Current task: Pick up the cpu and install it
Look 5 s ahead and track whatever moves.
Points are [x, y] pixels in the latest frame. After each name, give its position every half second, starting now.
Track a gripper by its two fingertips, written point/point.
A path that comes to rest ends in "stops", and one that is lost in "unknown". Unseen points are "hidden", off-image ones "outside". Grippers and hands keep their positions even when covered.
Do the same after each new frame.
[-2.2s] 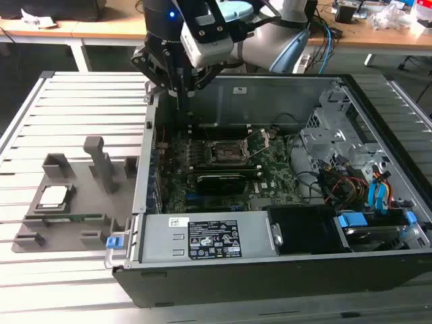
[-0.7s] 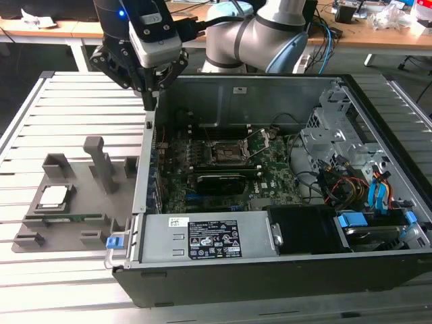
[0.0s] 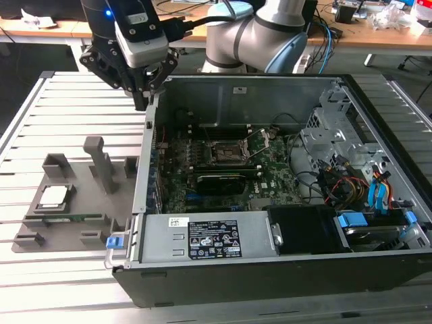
gripper: [148, 121]/[148, 121] [143, 121]/[143, 121] [140, 122]/[139, 122] [136, 122]/[136, 122] [133, 122]/[133, 122] [127, 122]/[127, 122] [119, 122]/[118, 122] [111, 123]/[111, 123] [104, 123]/[104, 123] [94, 123]/[94, 123] [81, 124]/[81, 124]

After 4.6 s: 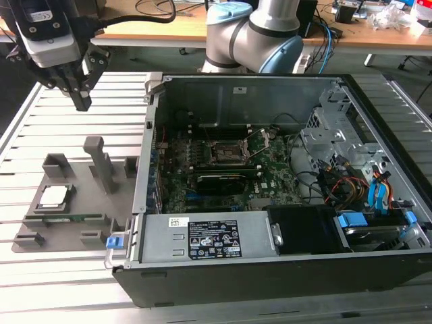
gripper: [92, 123]/[92, 123] [79, 124]/[79, 124] [69, 124]/[68, 124] [61, 124]/[61, 124] [53, 124]/[53, 124] [41, 125]/[41, 125] [34, 126]/[34, 126] stops

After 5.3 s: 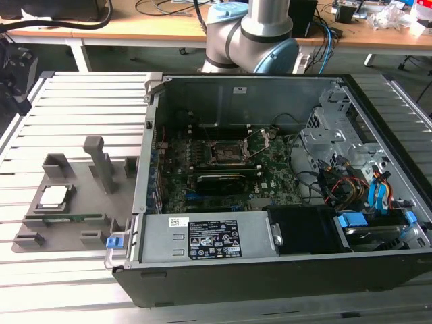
gripper: [37, 129]/[31, 129] [47, 128]/[18, 128] [49, 128]/[16, 128] [49, 130]/[17, 131] [51, 132]/[19, 133] [52, 134]/[20, 135] [53, 135]/[21, 137] [54, 137]/[22, 138] [55, 139]/[24, 141] [57, 142]/[26, 143] [58, 144]/[27, 145]

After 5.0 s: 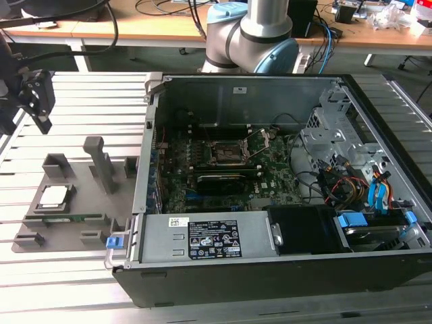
gripper: [58, 144]/[27, 145] [59, 146]/[29, 147] [60, 148]/[30, 149] [61, 149]/[31, 150] [62, 150]/[32, 152] [63, 153]/[34, 154] [64, 154]/[35, 156] [65, 156]/[36, 158] [66, 160]/[37, 162] [66, 164]/[37, 166] [67, 166]/[39, 168]

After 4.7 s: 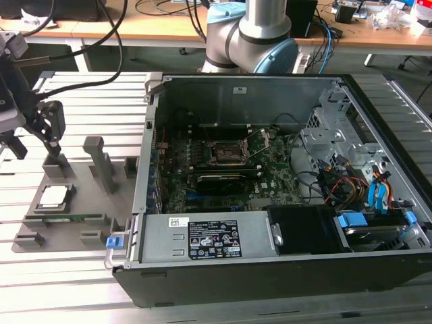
gripper: [66, 165]/[38, 167] [68, 167]/[39, 169] [68, 168]/[40, 170] [70, 171]/[42, 173] [69, 174]/[42, 176] [72, 179]/[44, 182] [72, 180]/[45, 182] [73, 181]/[46, 184] [74, 182]/[47, 185] [77, 187]/[51, 190] [78, 189]/[52, 192]

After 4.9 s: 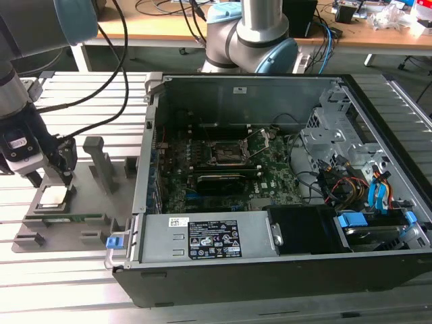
gripper: [78, 189]/[52, 191] [79, 190]/[53, 193] [77, 196]/[51, 199] [76, 200]/[51, 203] [77, 202]/[52, 205] stops

